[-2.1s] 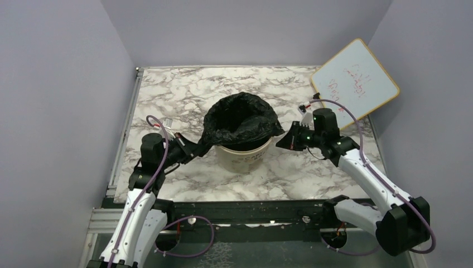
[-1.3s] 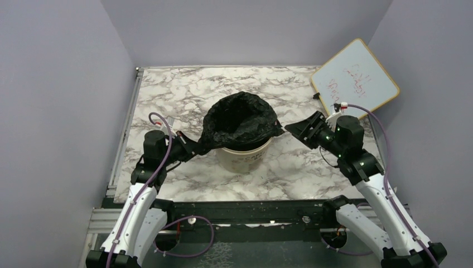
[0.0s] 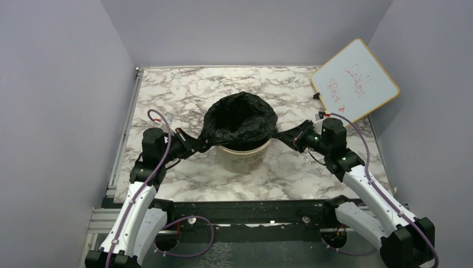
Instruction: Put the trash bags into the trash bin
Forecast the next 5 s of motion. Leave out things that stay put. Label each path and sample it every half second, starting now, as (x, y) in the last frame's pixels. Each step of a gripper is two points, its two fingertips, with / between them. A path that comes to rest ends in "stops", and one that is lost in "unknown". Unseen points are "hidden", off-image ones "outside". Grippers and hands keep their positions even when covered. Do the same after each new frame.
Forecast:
robot's left gripper: (206, 142)/(206, 142) (206, 142)/(206, 142) (206, 142)/(206, 142) (207, 142)/(207, 142) (207, 141)/(207, 141) (207, 145)/(207, 145) (210, 149)/(210, 149) (213, 149)/(213, 149) (218, 136)/(218, 136) (220, 147)/(220, 147) (213, 148)/(213, 148)
robot's right gripper: (277, 134)/(278, 136) (282, 128)/(283, 135) (284, 123)/(281, 132) (278, 122)/(276, 130) (274, 120)/(274, 120) (274, 139)/(274, 139) (271, 137)/(271, 137) (269, 139)/(269, 139) (272, 135)/(272, 135) (273, 139)/(273, 139) (278, 137)/(278, 137)

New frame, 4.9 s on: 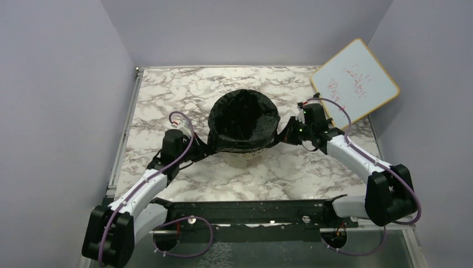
robot's left gripper: (215, 149)/(215, 149) (206, 141)/(210, 140) (193, 137)/(205, 133) (210, 130)/(212, 130) (212, 139)/(212, 139) (206, 136)/(209, 135) (203, 136)/(208, 134) (203, 137)/(208, 135) (202, 137)/(208, 135) (201, 140)/(209, 137) (204, 143)/(212, 140)
robot's right gripper: (276, 139)/(276, 139) (287, 127)/(297, 130) (275, 123)/(284, 127) (270, 125)/(276, 127) (272, 132)/(275, 134) (281, 119)/(289, 122) (289, 99)/(305, 102) (275, 132)/(287, 136) (283, 114)/(298, 120) (276, 90)/(283, 90) (229, 128)/(238, 123)

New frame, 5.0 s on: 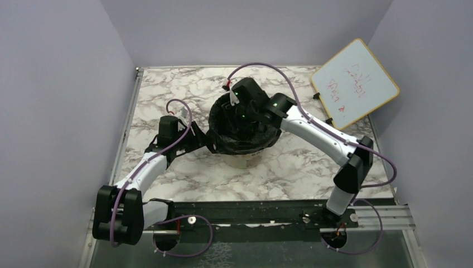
robot's right gripper: (229, 127)/(238, 123) (237, 143)/(244, 138) (238, 149)/(245, 145) (236, 136)/(245, 131) (239, 150)/(245, 146) (239, 156)/(245, 153) (237, 151)/(244, 148) (232, 158)/(238, 154) (233, 150)/(241, 146) (232, 141)/(241, 137) (231, 134)/(242, 129)

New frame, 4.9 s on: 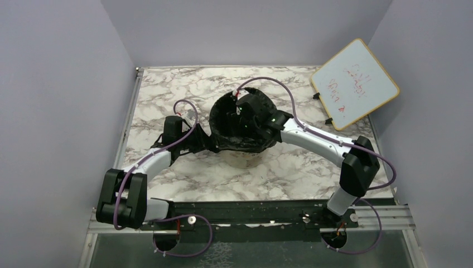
robot's left gripper: (211, 145)/(216, 143) (211, 144)/(216, 142) (211, 144)/(216, 142) (211, 145)/(216, 143) (210, 145)/(215, 143) (206, 145)/(214, 142) (182, 119)/(199, 115) (241, 104)/(256, 111) (241, 125)/(257, 133) (237, 141)/(250, 149) (236, 150)/(248, 158)
robot's right gripper: (231, 133)/(242, 129) (226, 122)/(237, 118) (227, 117)/(238, 113) (230, 132)/(238, 129) (227, 125)/(236, 121) (242, 94)/(260, 90) (286, 116)/(298, 123) (273, 126)/(282, 134) (273, 128)/(282, 135) (273, 129)/(282, 137) (272, 132)/(281, 139)

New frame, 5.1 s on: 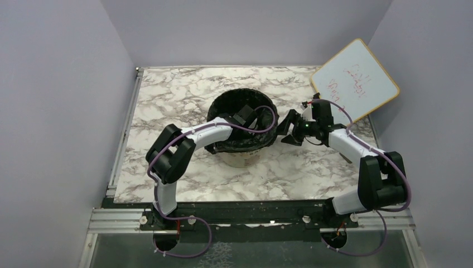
robot's left gripper: (235, 150)/(248, 158) (233, 147)/(246, 157) (237, 134)/(251, 144) (237, 134)/(250, 145) (231, 122)/(246, 133) (238, 129)/(250, 140) (235, 144)/(245, 154) (232, 143)/(242, 154) (225, 154)/(235, 164) (225, 148)/(236, 158) (227, 140)/(239, 151)

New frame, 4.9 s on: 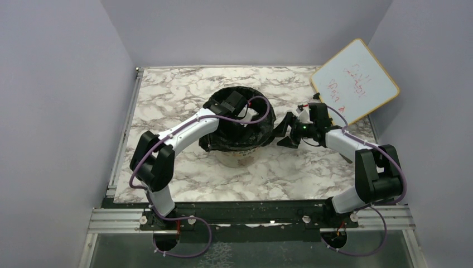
robot's left gripper: (226, 140)/(239, 151) (232, 130)/(246, 141) (229, 113)/(247, 124) (168, 95)/(193, 93) (180, 139)/(196, 130) (194, 143)/(205, 135) (200, 149)/(209, 142) (199, 147)/(210, 140) (196, 147)/(209, 140) (191, 143)/(206, 135) (192, 135)/(207, 128)
robot's right gripper: (269, 135)/(277, 143) (269, 134)/(277, 143) (269, 134)/(277, 143) (268, 134)/(277, 143) (266, 138)/(276, 146) (263, 142)/(274, 150) (264, 142)/(275, 151) (280, 119)/(296, 129) (279, 98)/(296, 102) (259, 114)/(282, 114) (261, 120)/(274, 119)

